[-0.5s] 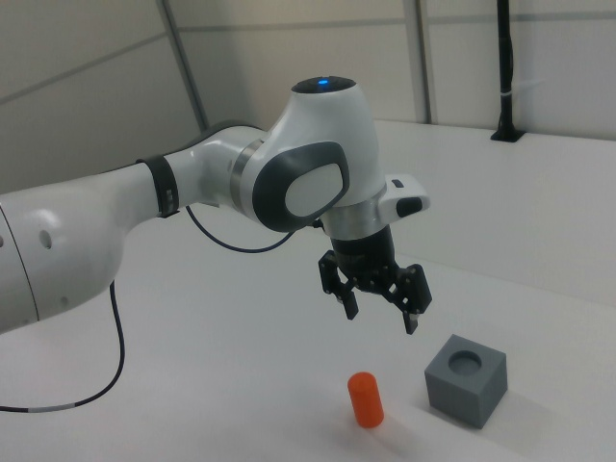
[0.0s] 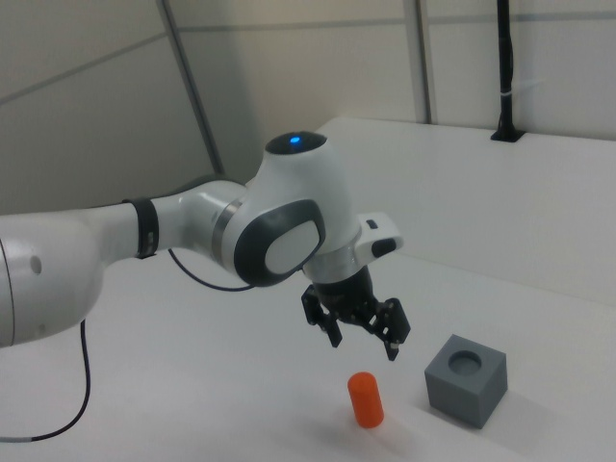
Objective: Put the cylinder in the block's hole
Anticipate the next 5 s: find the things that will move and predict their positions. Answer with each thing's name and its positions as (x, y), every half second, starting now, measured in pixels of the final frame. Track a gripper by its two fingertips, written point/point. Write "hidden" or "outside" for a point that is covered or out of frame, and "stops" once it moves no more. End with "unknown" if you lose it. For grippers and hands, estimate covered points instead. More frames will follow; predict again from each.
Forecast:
orange cylinder: (366, 399) (366, 399) (366, 399) (365, 398) (398, 366) (431, 333) (455, 324) (465, 344) (468, 348) (468, 349) (462, 348)
gripper: (392, 355)/(341, 343) (381, 373)/(332, 365) (383, 383)/(344, 379) (378, 384)/(351, 381) (411, 326)/(384, 320) (449, 309)/(420, 301) (466, 310)/(437, 304) (480, 334)/(451, 327) (482, 338)/(453, 331) (479, 337)/(451, 330) (473, 335)/(444, 329)

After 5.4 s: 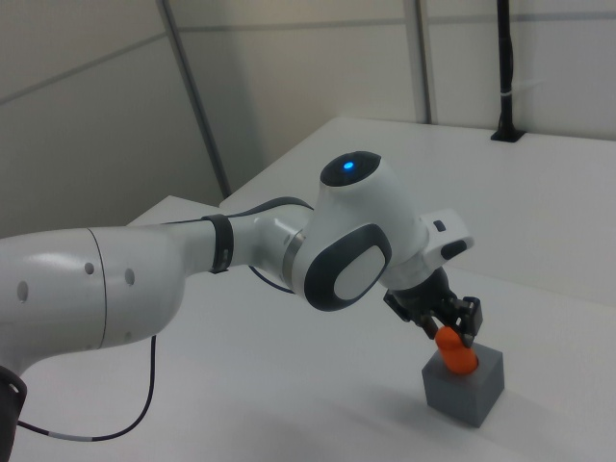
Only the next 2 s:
gripper: (469, 341)/(437, 334) (466, 337)/(413, 324) (407, 326)/(353, 314) (389, 321)/(336, 311) (391, 322)/(338, 312)

